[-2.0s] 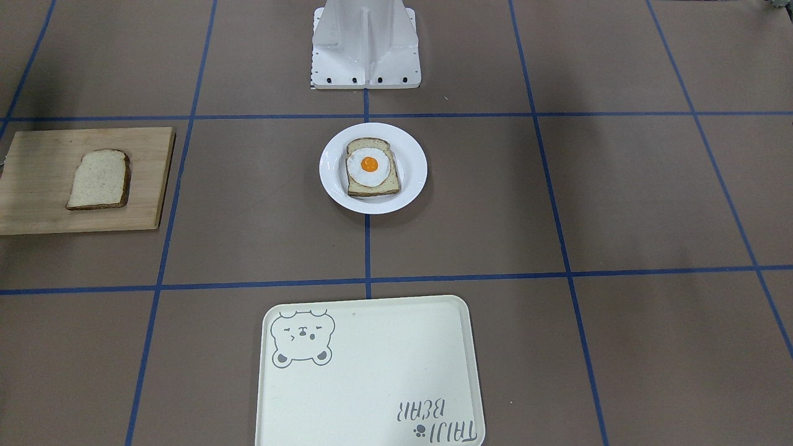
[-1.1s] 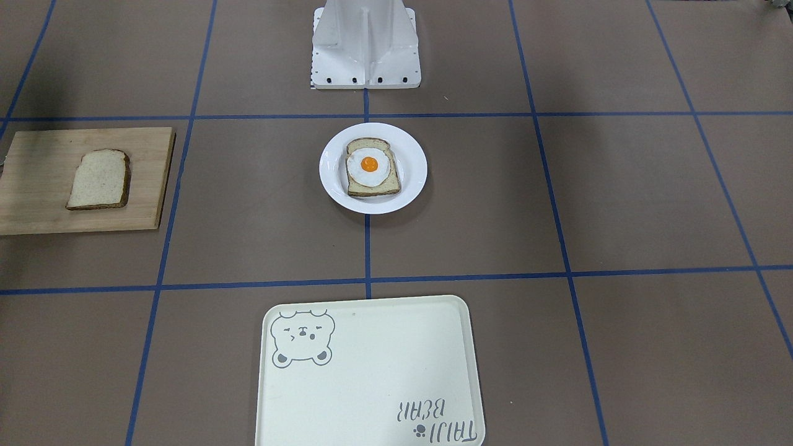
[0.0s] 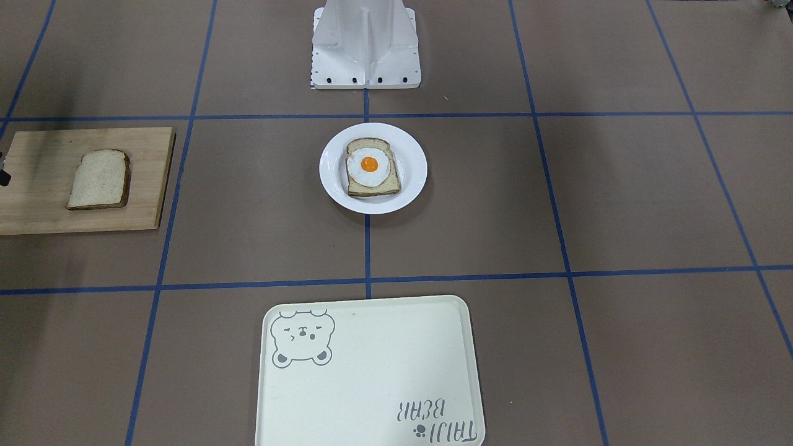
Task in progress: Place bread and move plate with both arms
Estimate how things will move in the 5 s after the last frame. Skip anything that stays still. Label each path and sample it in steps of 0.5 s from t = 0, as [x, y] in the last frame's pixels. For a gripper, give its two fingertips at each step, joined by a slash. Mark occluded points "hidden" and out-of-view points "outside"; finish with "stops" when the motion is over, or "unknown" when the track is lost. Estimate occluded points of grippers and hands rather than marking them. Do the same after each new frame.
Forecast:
plain bread slice: [99, 180] [99, 180] [99, 180] [99, 180] [101, 179] [108, 175] [106, 172] [90, 168] [94, 171] [108, 177] [233, 173]
robot's right gripper: [6, 183]/outside [54, 201]/[18, 206] [75, 202]/[49, 206] [87, 200]/[65, 205] [90, 200]/[78, 203] [88, 198]/[86, 199] [88, 194]/[87, 194] [70, 183]/[69, 184] [48, 173]/[48, 174] [78, 187]/[77, 188] [203, 184]/[202, 184]

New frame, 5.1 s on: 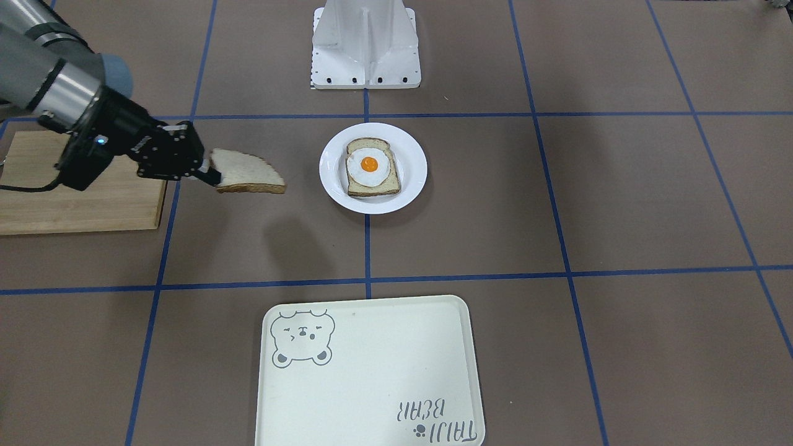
plain bread slice: [247, 172] [327, 154] [382, 142] [382, 147] [376, 160] stops
robot's left gripper: outside outside outside outside outside outside outside outside outside outside/[757, 152] [669, 181]/[631, 163]
robot's right gripper: [218, 181]/[218, 182] [326, 157]/[326, 157] [366, 139]/[365, 139] [360, 152]/[359, 152] [353, 174]/[352, 174] [353, 178]/[351, 179] [359, 178]/[339, 187] [312, 212]/[272, 224] [191, 261]/[139, 268] [24, 259]/outside outside

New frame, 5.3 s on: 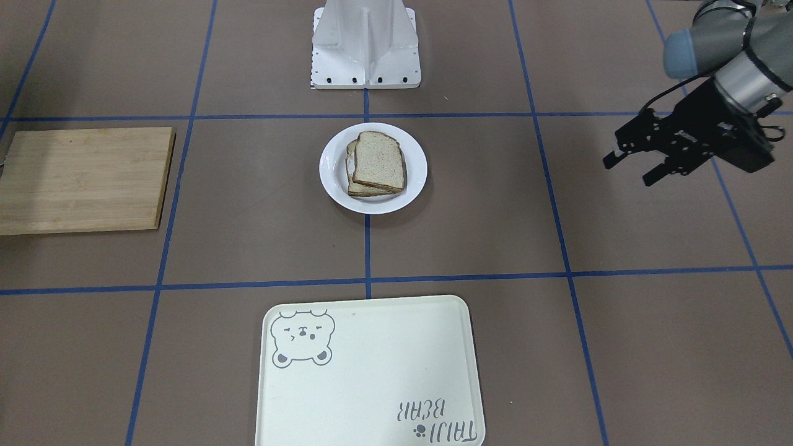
plain bread slice: [379, 162] [379, 162] [379, 162] [379, 162] [378, 162] [377, 162] [365, 152] [352, 141] [349, 159] [346, 178] [344, 196]
white round plate: [373, 168] [373, 168] [373, 168] [372, 168] [372, 168] [371, 168] [366, 166] [361, 164] [362, 182] [364, 200] [365, 218]
bread slice with fried egg: [372, 168] [372, 168] [372, 168] [371, 168] [370, 168] [369, 168] [363, 167] [356, 166] [356, 184] [357, 203] [358, 222]
robot's left gripper: [587, 184]/[552, 167] [487, 188]/[454, 173] [452, 176]/[423, 160] [429, 165]/[407, 151] [421, 164]/[408, 157] [417, 163]/[406, 156] [400, 153]/[393, 148] [395, 149]/[393, 147] [394, 149]/[392, 148] [389, 156]/[388, 155] [391, 178]/[390, 178]

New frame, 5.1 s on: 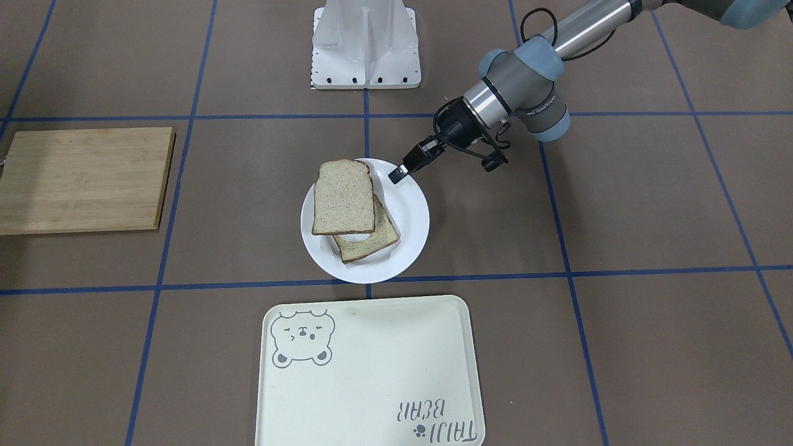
plain bread slice: [343, 198] [343, 273] [343, 347] [345, 389] stops
white round plate: [365, 221] [370, 285] [375, 349] [380, 384] stops
bread slice with fried egg: [358, 224] [364, 290] [371, 357] [376, 393] stops
robot's left gripper: [391, 181]/[390, 181] [384, 235]/[384, 236] [378, 310]/[378, 311] [374, 334]/[374, 336] [370, 315]/[361, 330] [376, 253]/[356, 264] [398, 192]/[357, 186] [485, 177]/[437, 168] [618, 199]/[564, 188] [718, 192]/[664, 174] outside/[754, 150]

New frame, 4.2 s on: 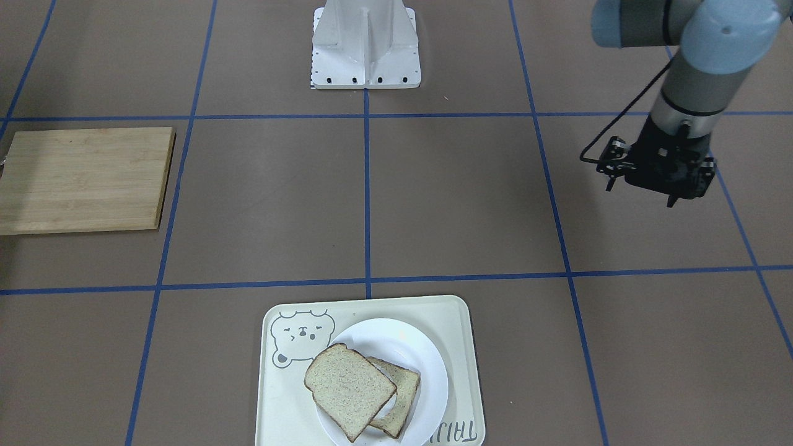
robot's left gripper: [661, 201]/[606, 187] [751, 179]/[700, 161] outside/[789, 138] outside stops

